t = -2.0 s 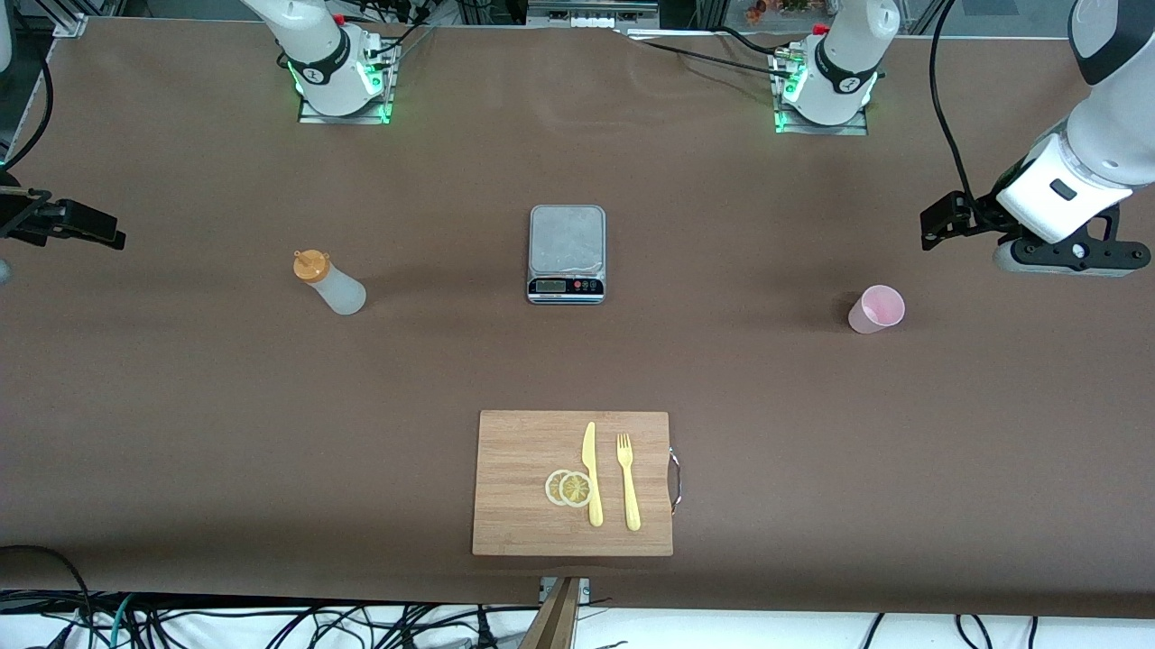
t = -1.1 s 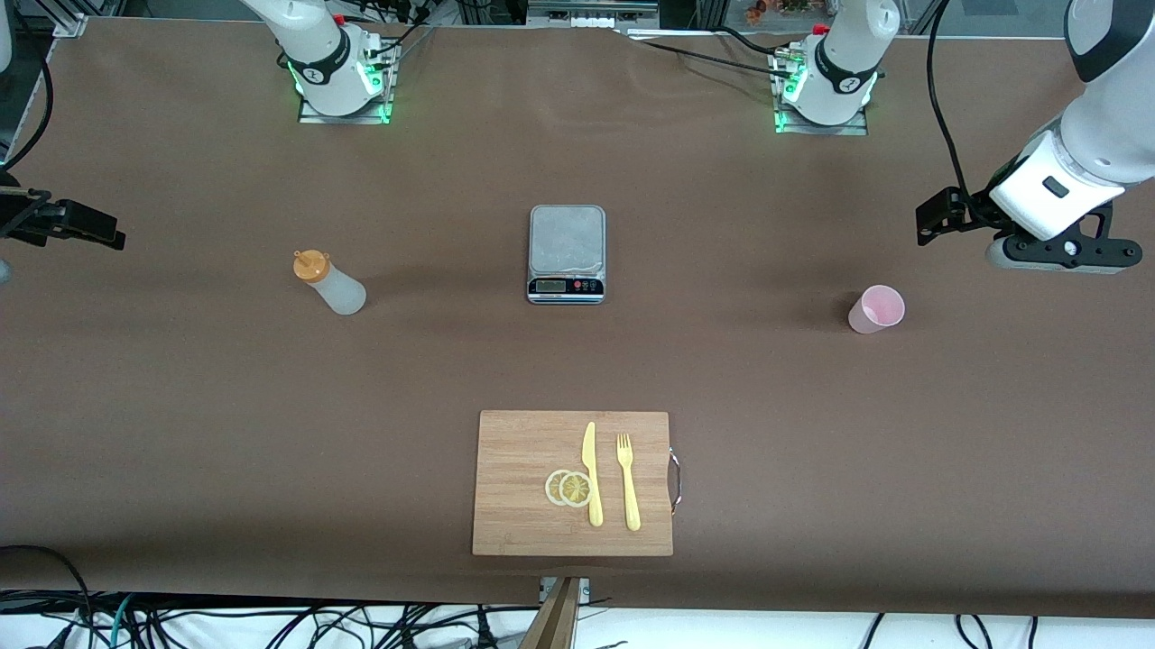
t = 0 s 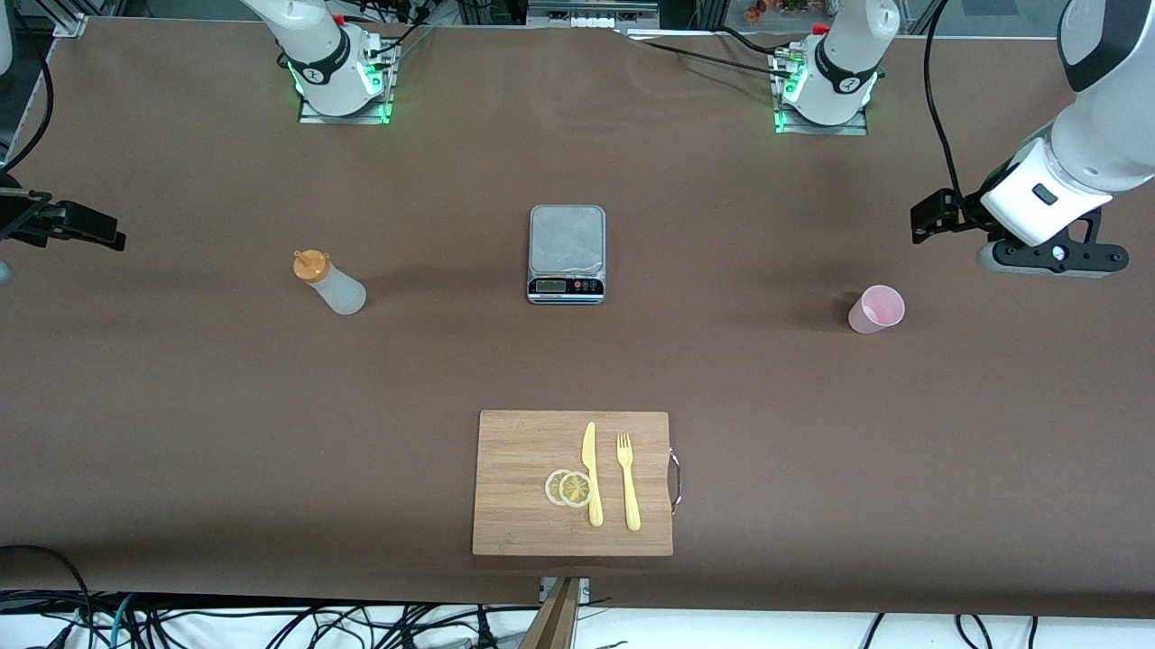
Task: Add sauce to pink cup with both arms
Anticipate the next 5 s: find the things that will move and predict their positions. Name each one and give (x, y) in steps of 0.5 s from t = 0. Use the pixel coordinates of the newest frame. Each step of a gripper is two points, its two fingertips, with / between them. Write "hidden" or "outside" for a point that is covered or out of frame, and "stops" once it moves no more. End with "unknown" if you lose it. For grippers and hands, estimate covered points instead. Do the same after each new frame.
pink cup: (877, 308) (877, 308) (877, 308) (877, 308) (877, 308) (877, 308) (877, 308) (877, 308) (884, 312) (821, 303) (676, 269)
robot's left gripper: (917, 235)/(986, 240) (925, 215)/(994, 217) (942, 181)/(1016, 187) (925, 216)/(994, 224) (947, 269)/(1007, 284) (911, 310)/(962, 323) (878, 313)/(923, 328) (875, 313)/(893, 319) (894, 321)/(895, 322) (835, 314)/(837, 315) (692, 275)/(694, 276)

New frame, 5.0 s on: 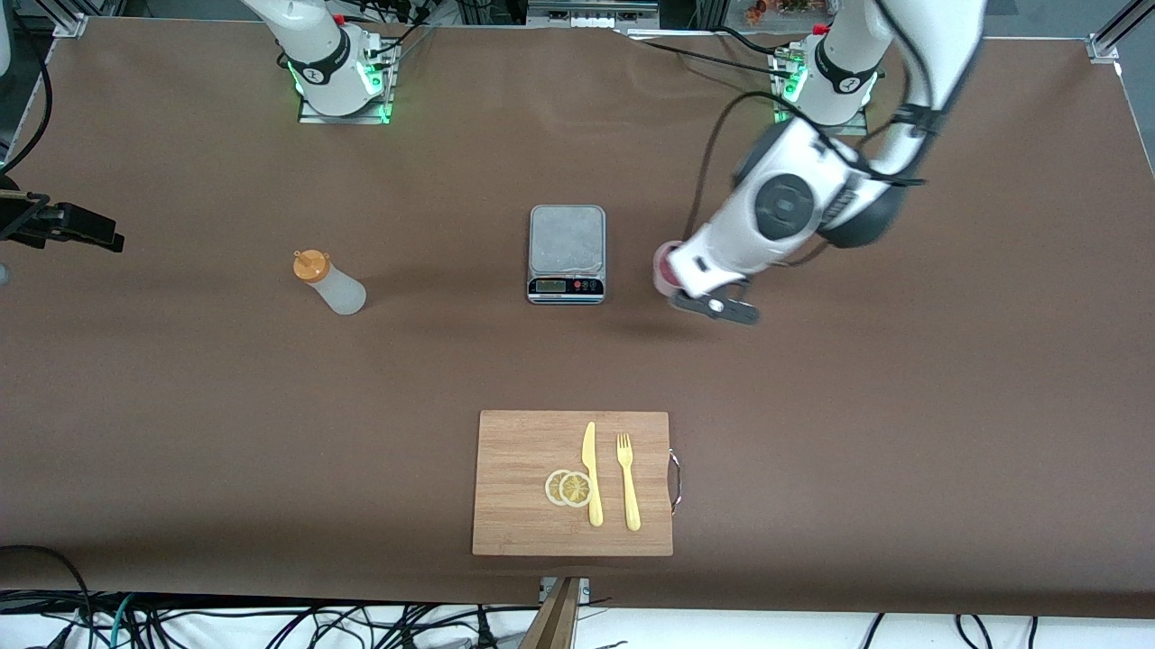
pink cup: (675, 269) (579, 231) (562, 225) hidden (561, 225) stops
robot's left gripper: (691, 275)/(693, 276) (598, 237)/(600, 237) (573, 230)/(579, 230) (553, 228)/(592, 231) (570, 192)/(622, 196) (632, 221)/(690, 217) (732, 212)/(799, 204) (872, 191)/(948, 194) (917, 205)/(986, 217) (917, 222)/(988, 229) (930, 242)/(1003, 247)
robot's right gripper: (44, 241)/(117, 245) (44, 241)/(117, 245) (44, 241)/(117, 245) (48, 243)/(120, 247) (65, 248)/(134, 252) (66, 260)/(128, 244) (140, 298)/(160, 253) (236, 315)/(232, 266) (280, 308)/(271, 261) (298, 301)/(290, 254) (328, 309)/(321, 263)

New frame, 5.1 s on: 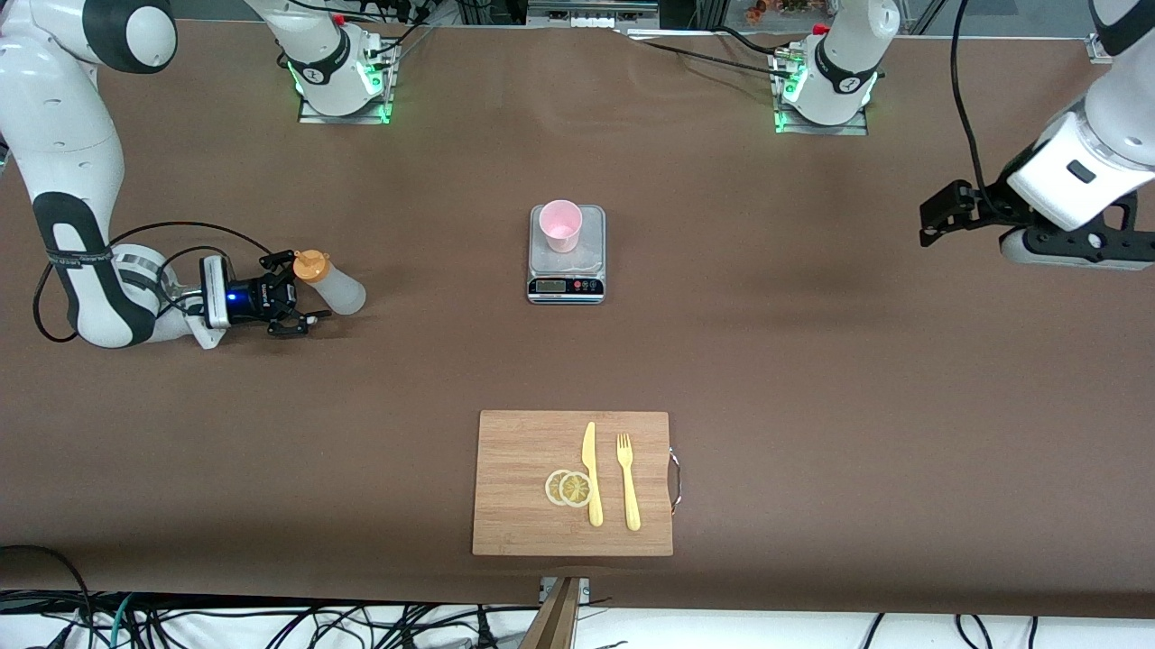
sauce bottle with orange cap: (332, 283) (332, 283) (330, 283) (325, 285) (325, 300) (348, 310) (388, 304) (425, 286) (457, 265) hidden hidden
robot's left gripper: (926, 240)/(999, 245) (922, 232)/(995, 238) (894, 222)/(968, 231) (895, 224)/(968, 232) (895, 224)/(966, 231) (898, 222)/(968, 229) (897, 222)/(966, 228) (919, 223)/(987, 225) stops
robot's right gripper: (330, 310)/(323, 264) (346, 303)/(337, 258) (352, 289)/(346, 262) (349, 286)/(346, 270) (352, 304)/(349, 290) (379, 313)/(375, 299) (412, 308)/(410, 293) (440, 292)/(438, 277) (461, 273)/(461, 258) (482, 257)/(482, 242) (489, 251)/(489, 237)

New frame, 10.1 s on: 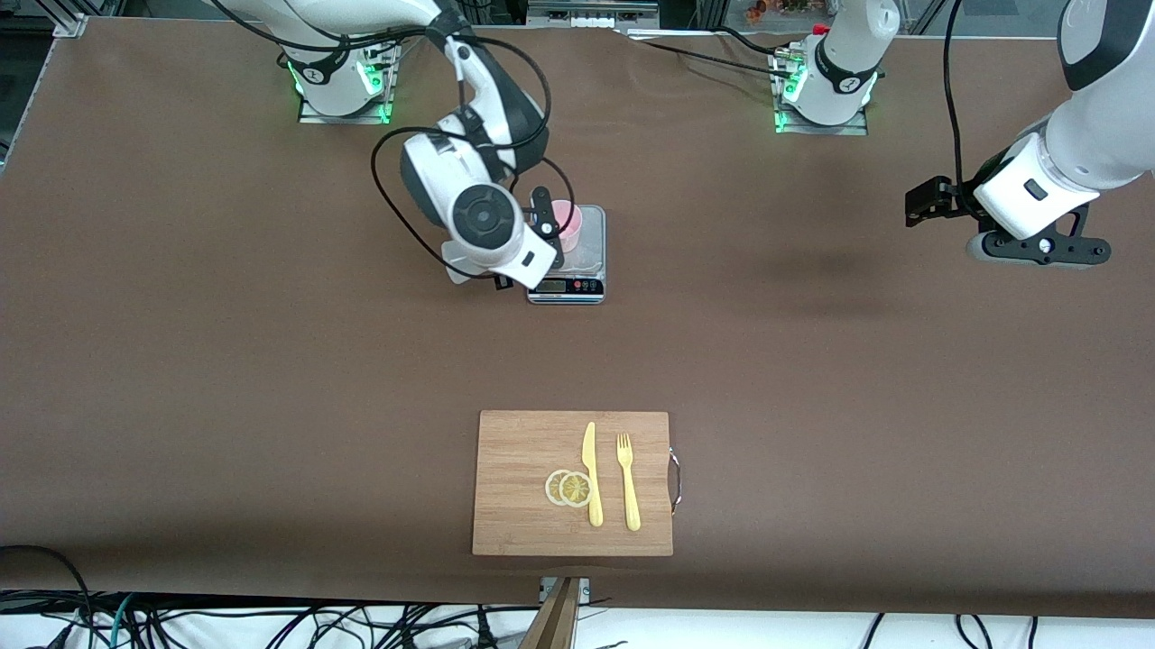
sauce bottle with orange cap: (493, 247) (466, 275) (385, 285) (303, 295) (281, 282) stops
robot's right gripper: (499, 261)/(496, 246) (468, 291)/(464, 277) (394, 315)/(389, 301) (333, 300)/(328, 287) (307, 279)/(303, 267) (308, 271)/(304, 259) (308, 275)/(303, 258) (302, 293)/(290, 250) (234, 310)/(228, 264) (163, 341)/(162, 288) (178, 382)/(196, 334)

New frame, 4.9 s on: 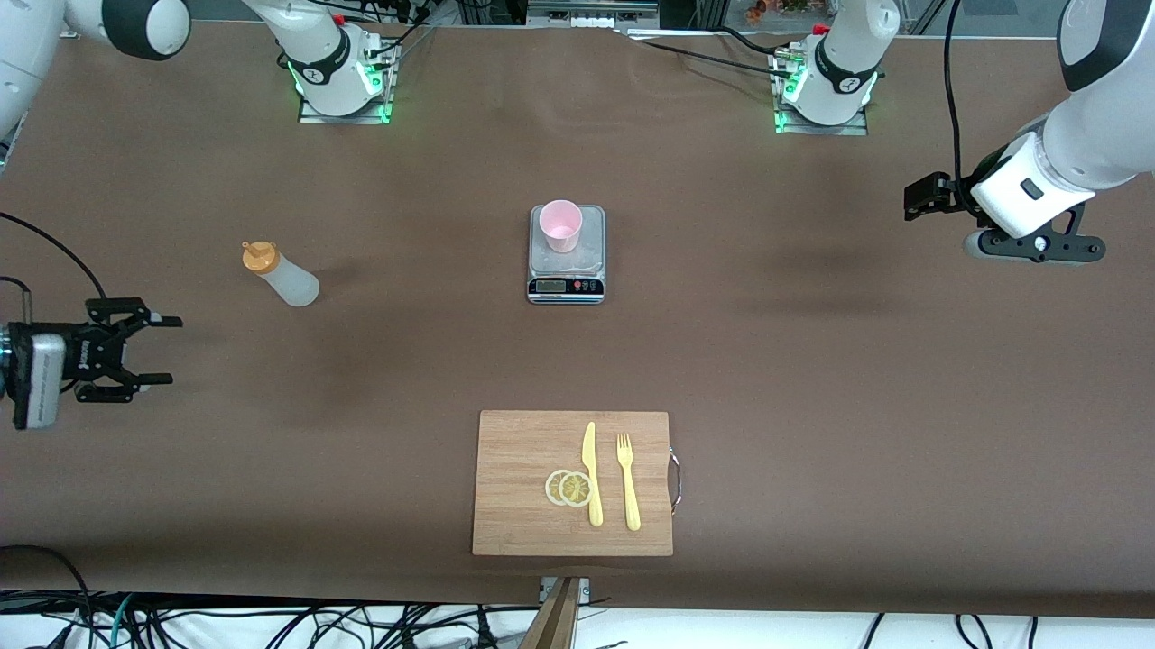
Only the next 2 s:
robot's right gripper: (172, 376)/(182, 324) (158, 363)/(204, 320) (94, 356)/(161, 315) (20, 296)/(103, 271) (33, 251)/(109, 246)

